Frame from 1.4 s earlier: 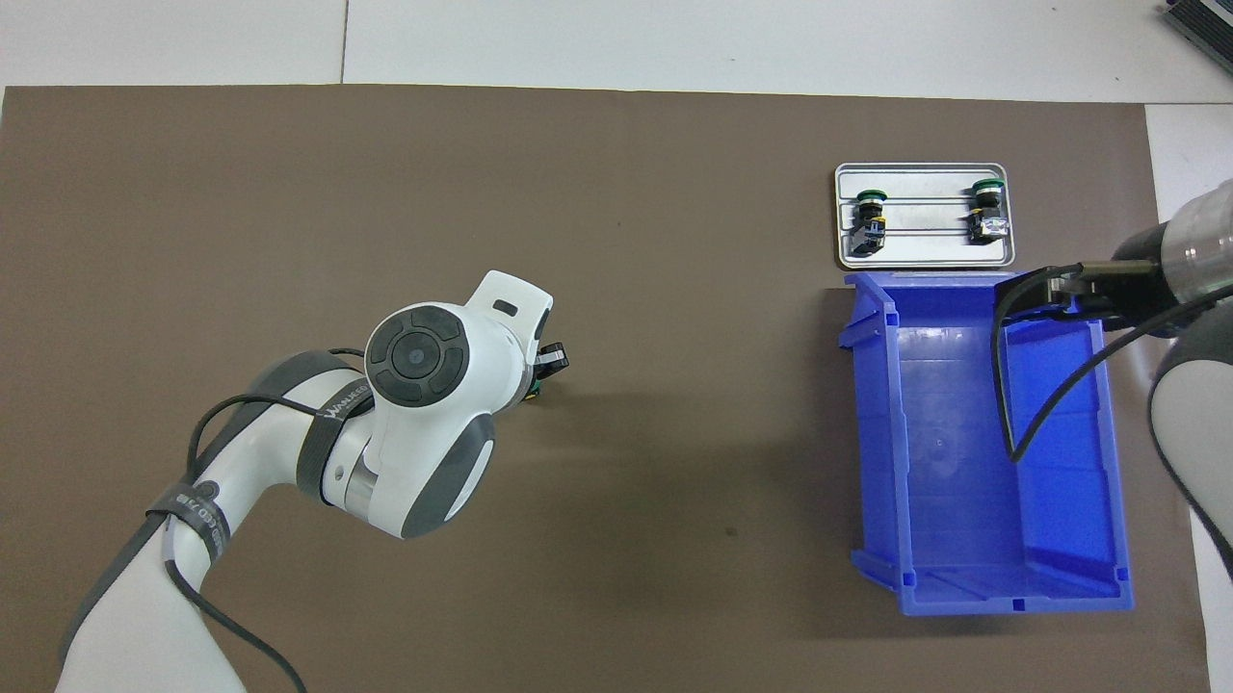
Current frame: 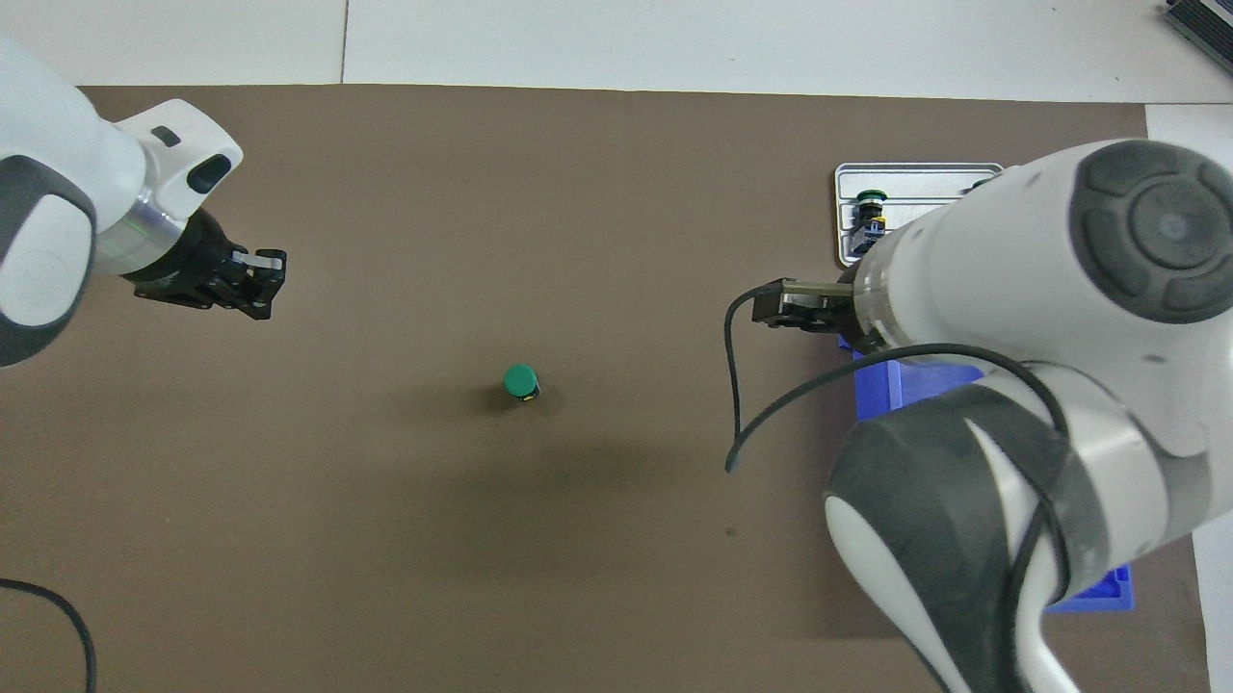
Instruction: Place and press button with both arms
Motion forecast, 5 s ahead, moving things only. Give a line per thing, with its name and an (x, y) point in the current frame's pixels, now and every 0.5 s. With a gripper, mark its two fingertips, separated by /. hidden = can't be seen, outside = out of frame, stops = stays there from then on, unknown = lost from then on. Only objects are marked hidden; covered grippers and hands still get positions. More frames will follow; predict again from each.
robot's left gripper: (265, 307)/(265, 307) (143, 325)/(142, 325) (117, 318)/(116, 318) (130, 295)/(102, 295) (160, 274)/(57, 270) (170, 278)/(71, 271) (166, 296)/(68, 288) (144, 304)/(47, 296) (111, 308)/(12, 298) (119, 308)/(20, 298) (121, 311)/(23, 301)
robot's right gripper: (876, 328)/(781, 315) (716, 345)/(633, 328) (632, 353)/(558, 335) (563, 366)/(497, 349) (551, 375)/(488, 360) (559, 389)/(500, 375) (542, 381)/(512, 375) (562, 345)/(535, 337) (689, 297)/(661, 285) (851, 256)/(820, 246) (951, 252)/(920, 247)

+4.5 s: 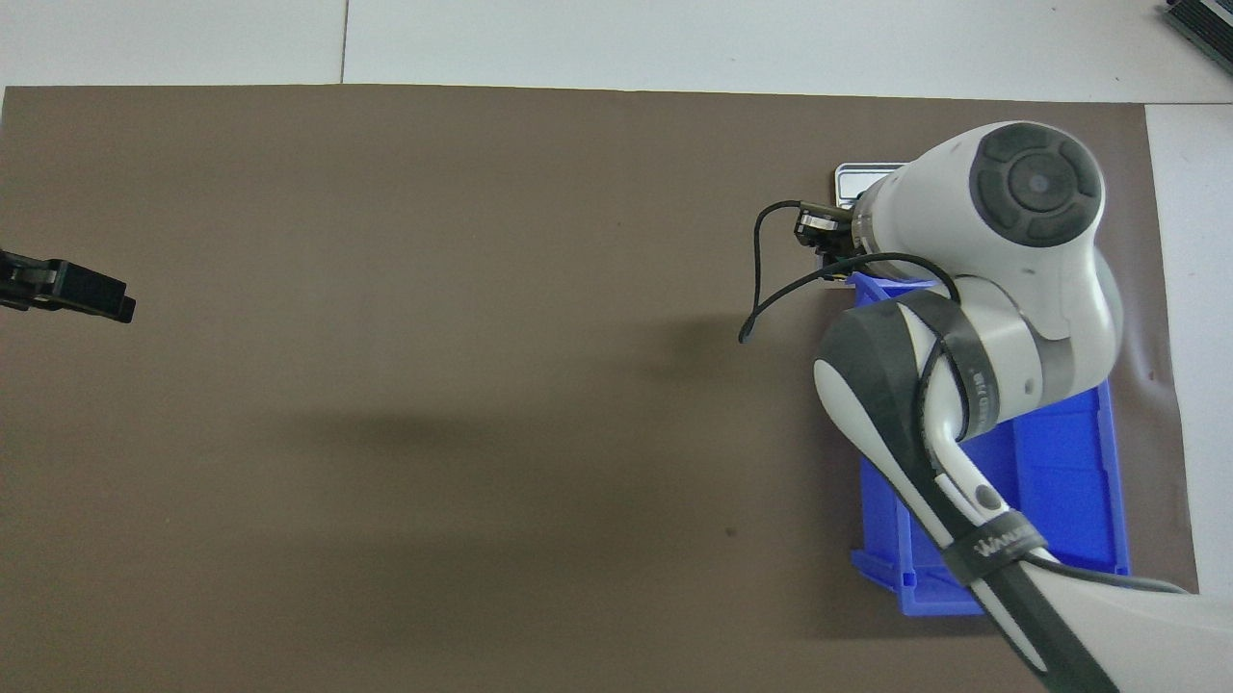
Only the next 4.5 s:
robot's left gripper: (119, 308)/(20, 298) (122, 312)/(24, 301) (129, 330)/(33, 320) stops
robot's right gripper: (855, 256)/(824, 246) (953, 253)/(921, 247) (960, 305)/(930, 300) (957, 339)/(930, 334) (956, 350)/(923, 346) (991, 345)/(923, 335) (1052, 338)/(970, 326) (1131, 305)/(1033, 291) (1131, 322)/(1028, 311) (1130, 319)/(1027, 316)

